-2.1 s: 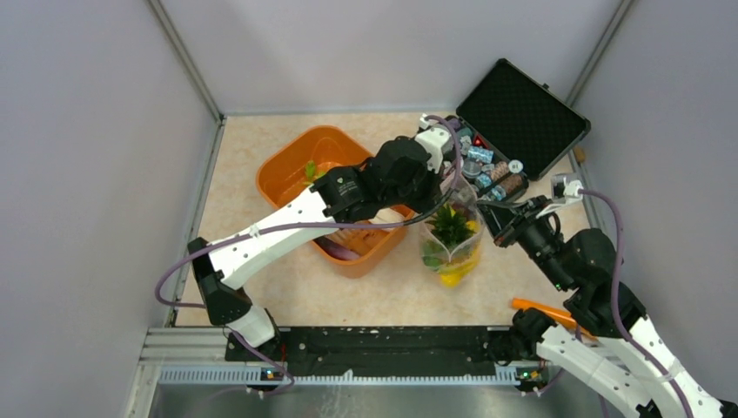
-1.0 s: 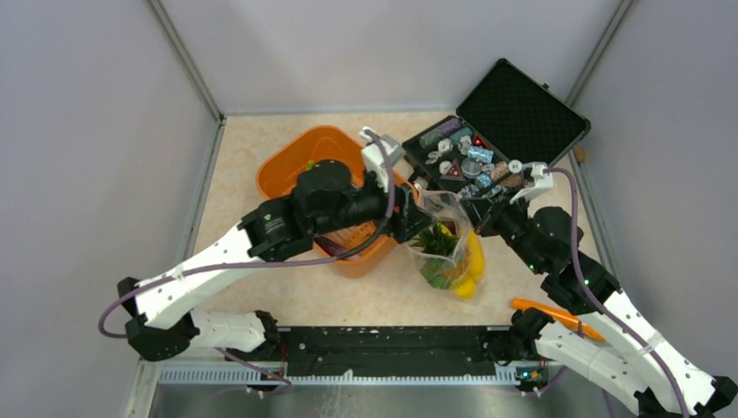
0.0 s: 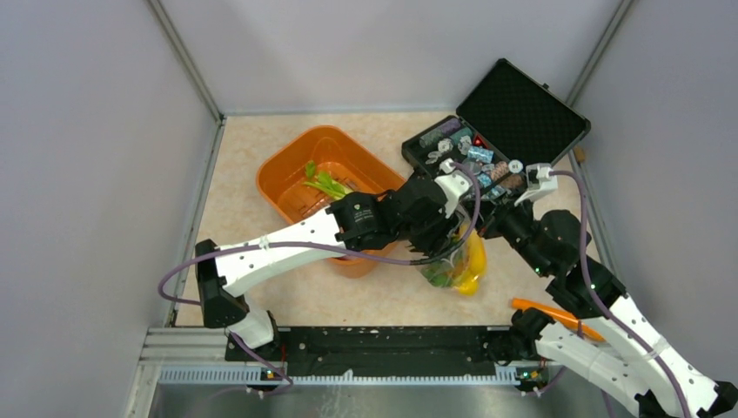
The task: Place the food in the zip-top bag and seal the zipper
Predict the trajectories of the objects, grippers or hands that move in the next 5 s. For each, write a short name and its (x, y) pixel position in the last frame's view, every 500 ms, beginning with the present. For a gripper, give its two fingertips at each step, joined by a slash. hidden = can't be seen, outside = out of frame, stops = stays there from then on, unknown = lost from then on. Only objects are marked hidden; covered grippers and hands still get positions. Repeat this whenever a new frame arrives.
clear zip-top bag of toy fruit: (450, 246) (451, 246) (457, 247) (466, 249) (472, 250) (467, 247) (465, 246) (452, 243) (437, 239) (428, 244) (430, 245)
robot's left gripper: (431, 227)/(447, 242) (441, 232)/(441, 232) (436, 204)/(436, 204) (451, 221)/(451, 221) (443, 237)/(459, 249) (403, 211)/(432, 228) (401, 242)/(421, 247) (415, 245)/(417, 245) (411, 216)/(411, 216) (397, 231)/(397, 231) (398, 221)/(398, 221)
robot's right gripper: (463, 199)/(463, 199) (461, 200)/(462, 200) (464, 202)/(464, 202) (463, 203)/(464, 203) (466, 203)/(467, 203) (468, 202)/(469, 202) (467, 202)/(468, 202) (461, 204)/(461, 204) (444, 218)/(451, 213) (450, 200)/(466, 185) (456, 184)/(467, 167)

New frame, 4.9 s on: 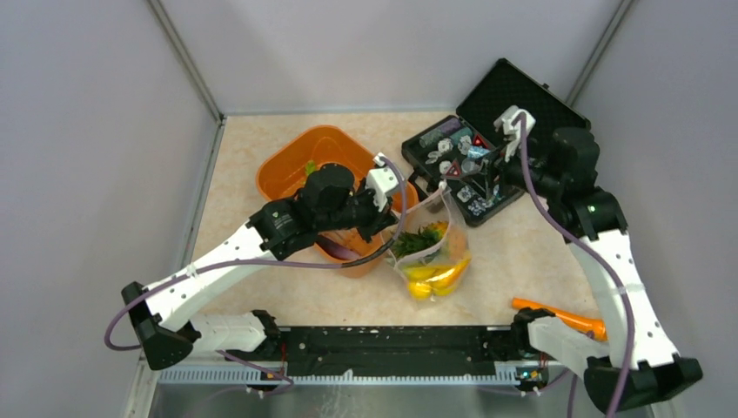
clear zip-top bag of toy fruit: (430, 245) (429, 245) (436, 246) (430, 245) (427, 246) (424, 246) (434, 242) (438, 240) (437, 240) (431, 243) (402, 269)
robot's left gripper: (398, 220)/(398, 220) (402, 220)/(402, 220) (417, 218)/(417, 218) (410, 208)/(410, 208) (408, 207)/(408, 207) (406, 191)/(418, 219) (445, 186)/(461, 221) (432, 181)/(459, 210) (438, 207)/(449, 219) (434, 219)/(434, 219) (403, 241)/(403, 241)
robot's right gripper: (460, 177)/(473, 162) (466, 191)/(467, 175) (456, 194)/(454, 179) (453, 202)/(450, 189) (452, 199)/(451, 194) (452, 198)/(452, 196) (453, 188)/(453, 186) (454, 193)/(454, 191) (455, 192)/(455, 190) (455, 202)/(457, 182) (448, 230)/(445, 203)

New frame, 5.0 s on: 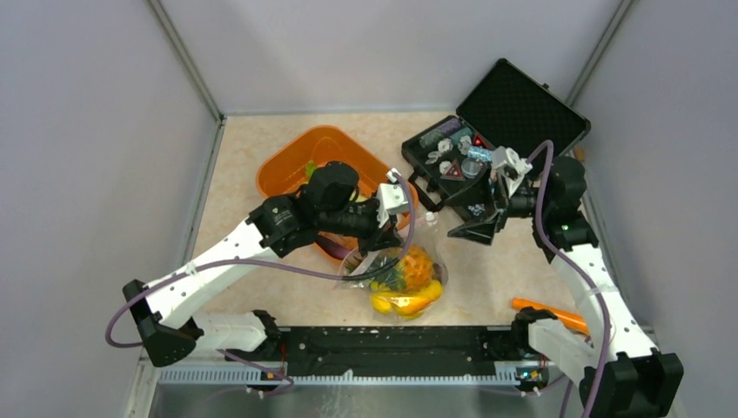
robot's left gripper: (404, 243)/(404, 243) (409, 248)/(409, 248) (408, 247)/(408, 247) (417, 212)/(427, 236) (441, 209)/(445, 219) (440, 221)/(440, 222) (429, 225)/(429, 225) (427, 232)/(427, 232) (429, 231)/(429, 231) (431, 231)/(431, 231) (427, 225)/(427, 225)
robot's right gripper: (447, 231)/(444, 204) (430, 239)/(428, 230) (428, 233)/(428, 233) (428, 228)/(428, 228) (429, 228)/(429, 228) (429, 228)/(429, 228) (429, 228)/(429, 228) (430, 235)/(429, 226) (428, 237)/(427, 229) (426, 234)/(426, 232) (426, 226)/(426, 226)

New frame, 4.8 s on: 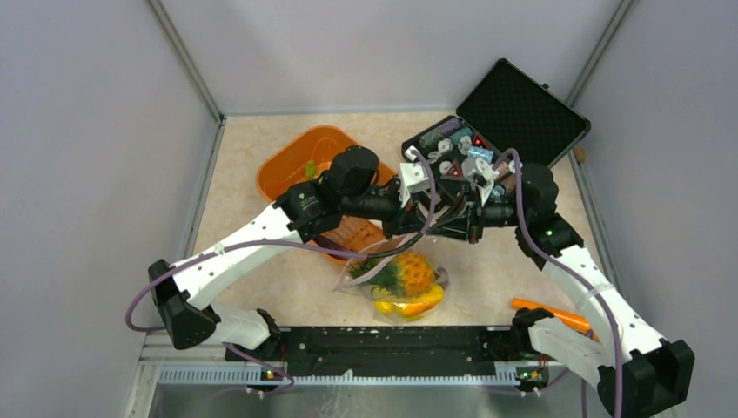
robot's left gripper: (430, 228)/(430, 228) (422, 227)/(422, 227) (419, 231)/(419, 231) (421, 235)/(421, 235) (415, 231)/(415, 231) (403, 237)/(403, 237) (417, 238)/(417, 238) (417, 236)/(417, 236) (393, 237)/(393, 237) (386, 239)/(386, 239) (374, 243)/(374, 243)

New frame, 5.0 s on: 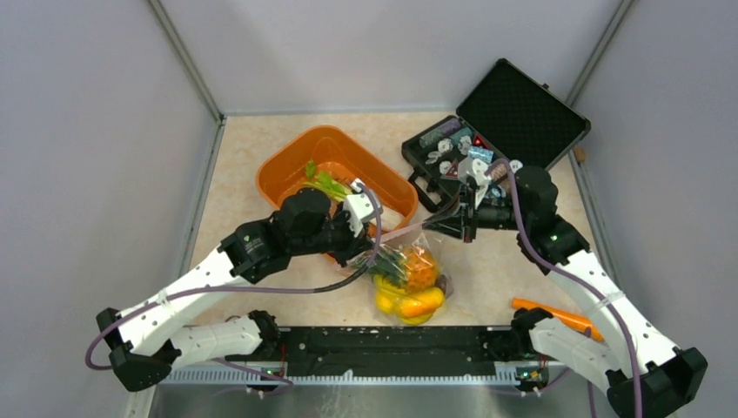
clear zip-top bag of toy fruit: (405, 272) (401, 272) (404, 275) (405, 275) (406, 274) (407, 273) (408, 271) (413, 267) (420, 258) (424, 252) (424, 247)
robot's left gripper: (373, 243)/(373, 243) (383, 239)/(383, 239) (389, 239)/(389, 239) (390, 239)/(390, 239) (389, 238)/(389, 238) (376, 240)/(376, 240) (350, 246)/(350, 246) (331, 232)/(351, 252) (305, 205)/(339, 224) (298, 204)/(335, 214) (279, 198)/(317, 197)
robot's right gripper: (423, 223)/(423, 222) (428, 216)/(431, 186) (419, 231)/(419, 211) (403, 235)/(402, 224) (403, 238)/(403, 236) (407, 234)/(407, 234) (408, 232)/(408, 232) (411, 226)/(411, 226) (420, 213)/(425, 203) (423, 196)/(442, 176) (493, 159)/(523, 160)

